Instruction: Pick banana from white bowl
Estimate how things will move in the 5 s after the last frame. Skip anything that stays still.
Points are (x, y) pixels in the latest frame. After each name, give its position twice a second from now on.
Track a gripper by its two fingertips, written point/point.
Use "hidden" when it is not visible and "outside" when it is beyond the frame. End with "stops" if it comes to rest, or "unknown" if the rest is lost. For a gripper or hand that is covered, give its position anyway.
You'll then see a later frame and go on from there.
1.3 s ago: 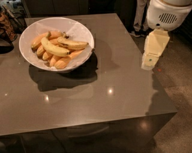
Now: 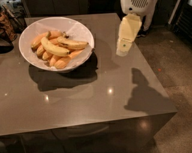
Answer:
robot gripper: (121, 55)/(126, 23) (107, 48)/(112, 18) (100, 45)/(106, 16) (92, 41)/(97, 13) (85, 36)/(90, 13) (79, 33)/(83, 13) (74, 33)/(78, 14) (72, 35)/(76, 17) (71, 36)/(74, 18) (70, 37)/(74, 19) (69, 39)/(73, 21)

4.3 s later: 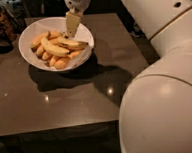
robot gripper: (70, 37)/(74, 19) (70, 39)/(73, 21) (69, 40)/(72, 23) (69, 41)/(72, 23) (69, 41)/(72, 24) (69, 41)/(72, 24) (69, 42)/(73, 24) (83, 49)/(85, 31) (91, 58)/(92, 40) (94, 65)/(94, 46) (95, 68)/(95, 45)

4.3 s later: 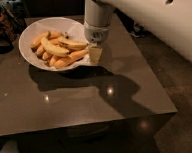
robot gripper: (94, 65)/(94, 46) (94, 67)/(95, 45) (95, 70)/(95, 45) (96, 71)/(97, 44) (98, 67)/(99, 39) (99, 63)/(101, 35) (96, 57)/(99, 30) (94, 55)/(97, 27) (90, 52)/(93, 25) (85, 50)/(89, 24) (84, 47)/(87, 25)

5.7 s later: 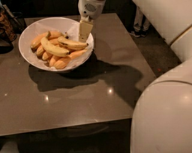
robot gripper: (82, 43)/(85, 26) (78, 42)/(81, 26) (76, 42)/(79, 26) (76, 43)/(79, 27) (77, 45)/(79, 31) (78, 50)/(79, 36) (79, 54)/(80, 42) (79, 54)/(80, 44) (79, 54)/(80, 46) (78, 52)/(79, 44) (78, 49)/(78, 42)

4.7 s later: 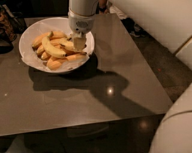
brown-spotted yellow banana: (72, 46) (74, 43) (75, 41) (75, 38) (72, 37) (70, 35) (69, 38) (68, 41) (64, 44) (60, 48) (60, 49)
robot gripper: (78, 51)/(79, 44) (78, 48)/(78, 41) (78, 45)/(77, 39) (77, 43)/(76, 37) (73, 42)/(72, 36) (72, 41)/(71, 35) (71, 45)/(69, 38) (69, 50)/(68, 42) (65, 55)/(64, 46) (60, 61)/(59, 51) (59, 63)/(58, 53)

